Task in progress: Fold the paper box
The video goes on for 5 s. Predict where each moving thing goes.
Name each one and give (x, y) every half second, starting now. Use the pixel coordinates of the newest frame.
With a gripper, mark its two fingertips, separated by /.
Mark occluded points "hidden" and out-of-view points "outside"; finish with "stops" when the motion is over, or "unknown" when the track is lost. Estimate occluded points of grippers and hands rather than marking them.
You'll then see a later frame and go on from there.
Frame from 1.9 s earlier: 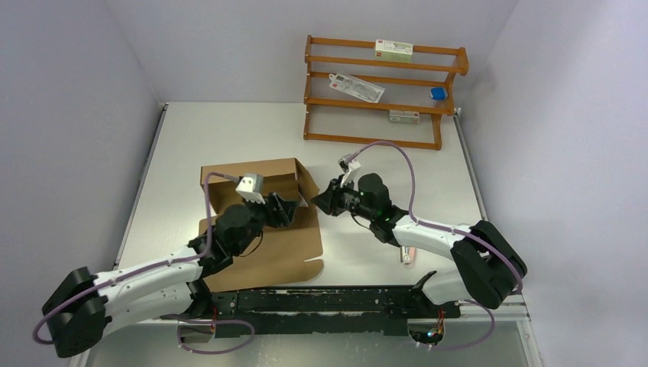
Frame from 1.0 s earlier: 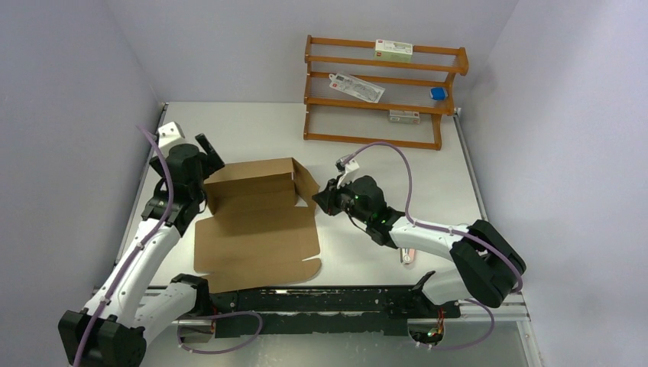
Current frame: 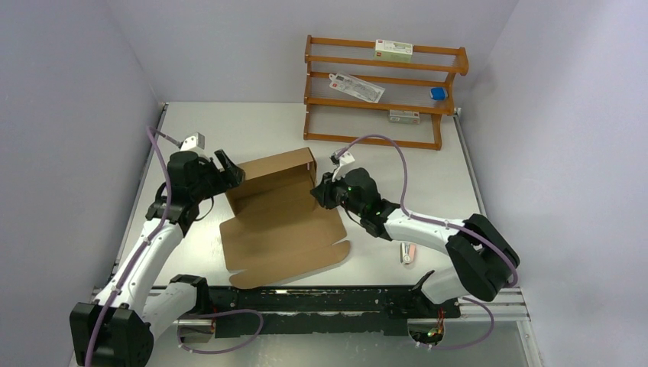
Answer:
robot's left gripper: (222, 179)/(243, 171) (222, 180)/(244, 173) (205, 151)/(234, 147) (246, 143)/(273, 147) (264, 148)/(288, 154) (270, 151)/(291, 157) (273, 154)/(294, 160) (268, 155)/(288, 159) (270, 156)/(289, 160) (275, 159)/(292, 164) (286, 166)/(300, 171)
robot's right gripper: (311, 190)/(314, 189) (305, 190)/(311, 187) (307, 192)/(313, 189) (306, 194)/(313, 190) (305, 195)/(311, 192) (299, 193)/(305, 190) (291, 186)/(298, 182) (290, 182)/(297, 176) (286, 178)/(292, 173) (282, 177)/(288, 171) (287, 172)/(293, 167)

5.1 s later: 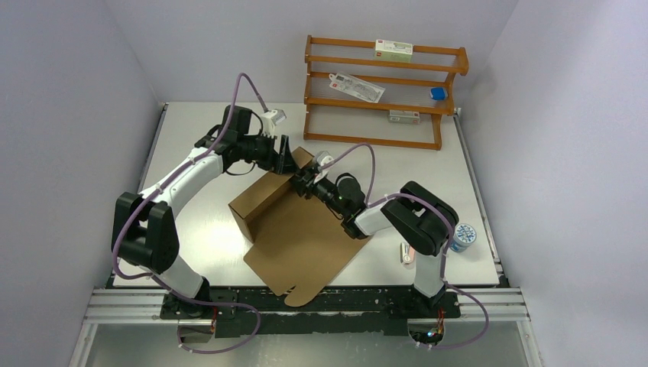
robot's left gripper: (286, 166)/(300, 171) (284, 168)/(299, 173) (281, 164)/(297, 170) (277, 150)/(296, 156) (280, 156)/(298, 161) (284, 160)/(299, 164) (285, 162)/(299, 164) (287, 164)/(301, 167) (291, 167)/(307, 172) stops
robot's right gripper: (287, 173)/(293, 167) (291, 181)/(297, 175) (308, 183)/(315, 175) (335, 161)/(345, 151) (330, 150)/(337, 141) (335, 160)/(335, 160) (333, 169)/(333, 169) (333, 181)/(333, 181) (315, 190)/(315, 190) (320, 178)/(326, 173) (362, 150)/(370, 146)

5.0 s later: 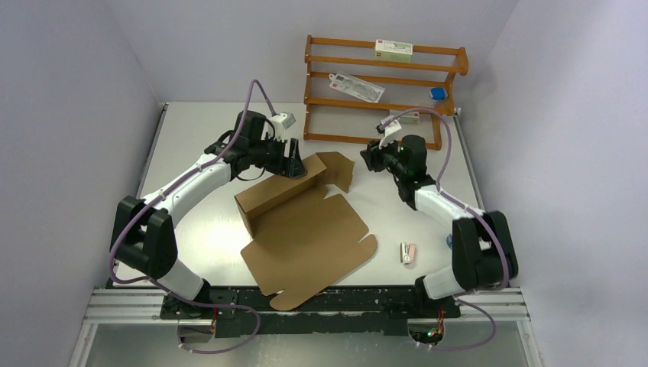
brown cardboard box: (301, 230) (301, 230) (300, 232) (292, 236) (292, 236) (290, 236) (289, 236) (288, 237) (288, 237) (288, 238) (294, 238)
robot's right gripper: (361, 151)/(369, 147) (341, 166)/(348, 157) (334, 175)/(339, 164) (330, 181)/(334, 170) (327, 176)/(332, 164) (337, 176)/(346, 167) (329, 182)/(337, 172) (318, 188)/(324, 176) (307, 190)/(313, 175) (303, 187)/(310, 173) (301, 181)/(309, 170)

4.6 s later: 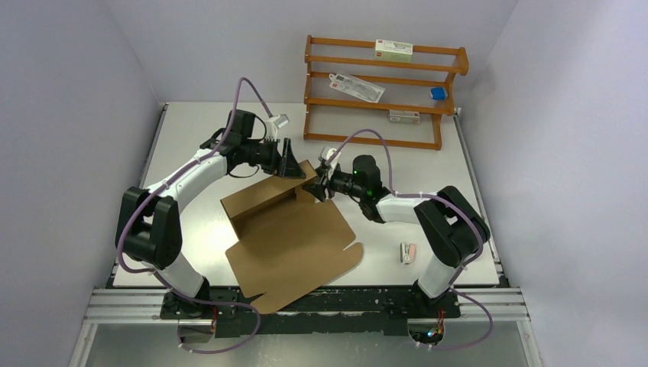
brown cardboard box: (289, 238) (296, 238) (302, 237) (304, 233) (307, 230) stops
robot's left gripper: (294, 173)/(305, 176) (295, 174)/(306, 176) (296, 174)/(307, 177) (296, 173)/(307, 176) (296, 169)/(306, 172) (295, 168)/(306, 171) (295, 173)/(307, 177) (283, 166)/(300, 172) (291, 162)/(315, 179) (292, 178)/(312, 195) (290, 182)/(297, 190)
robot's right gripper: (302, 185)/(310, 172) (302, 179)/(309, 170) (308, 176)/(313, 172) (312, 173)/(315, 171) (316, 167)/(319, 165) (315, 167)/(323, 164) (318, 174)/(334, 167) (322, 180)/(342, 170) (342, 181)/(368, 175) (356, 183)/(382, 181) (356, 181)/(383, 180)

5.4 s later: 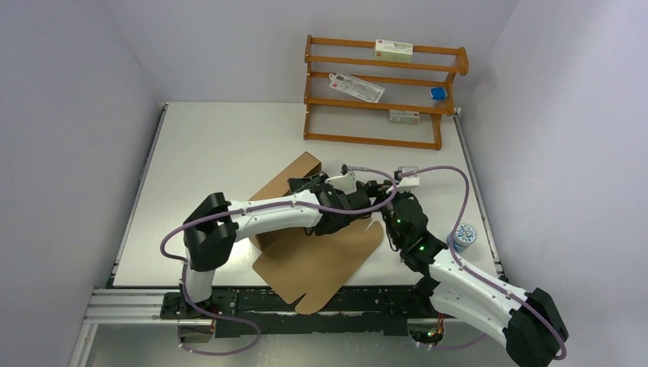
brown cardboard box: (310, 233) (307, 213) (294, 191) (295, 191) (305, 184) (302, 183) (302, 183) (305, 184) stops
robot's left gripper: (290, 179)/(291, 181) (270, 166)/(271, 166) (249, 181)/(250, 181) (250, 207)/(250, 207) (262, 205)/(269, 198) (235, 170)/(260, 160) (232, 151)/(261, 157) (228, 150)/(258, 158) (234, 128)/(262, 139) (227, 115)/(249, 134) (246, 113)/(259, 137)
robot's right gripper: (359, 180)/(385, 179) (362, 177)/(388, 176) (366, 156)/(395, 151) (357, 175)/(384, 167) (349, 180)/(377, 171) (346, 181)/(374, 169) (340, 177)/(367, 162) (345, 184)/(356, 175) (349, 172)/(350, 171) (355, 159)/(356, 158) (354, 163)/(360, 148)

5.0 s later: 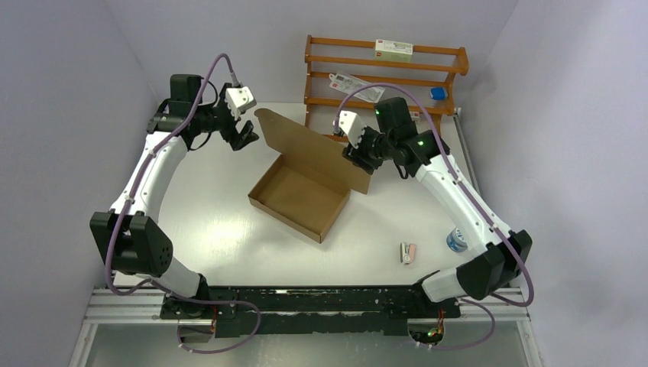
robot's left gripper: (246, 113)/(259, 137) (254, 109)/(262, 134) (265, 112)/(269, 129) (275, 122)/(276, 130) (272, 133)/(272, 134) (267, 134)/(267, 135) (265, 134)/(265, 134) (261, 144)/(261, 144) (265, 142)/(266, 142) (270, 142)/(271, 142) (275, 144)/(275, 143)
robot's right gripper: (354, 163)/(361, 148) (355, 176)/(364, 160) (358, 172)/(361, 167) (359, 170)/(361, 168) (362, 168)/(364, 165) (363, 165)/(364, 163) (357, 163)/(357, 162) (358, 150)/(358, 149) (354, 145)/(355, 145) (356, 143)/(356, 143) (359, 148)/(359, 148)

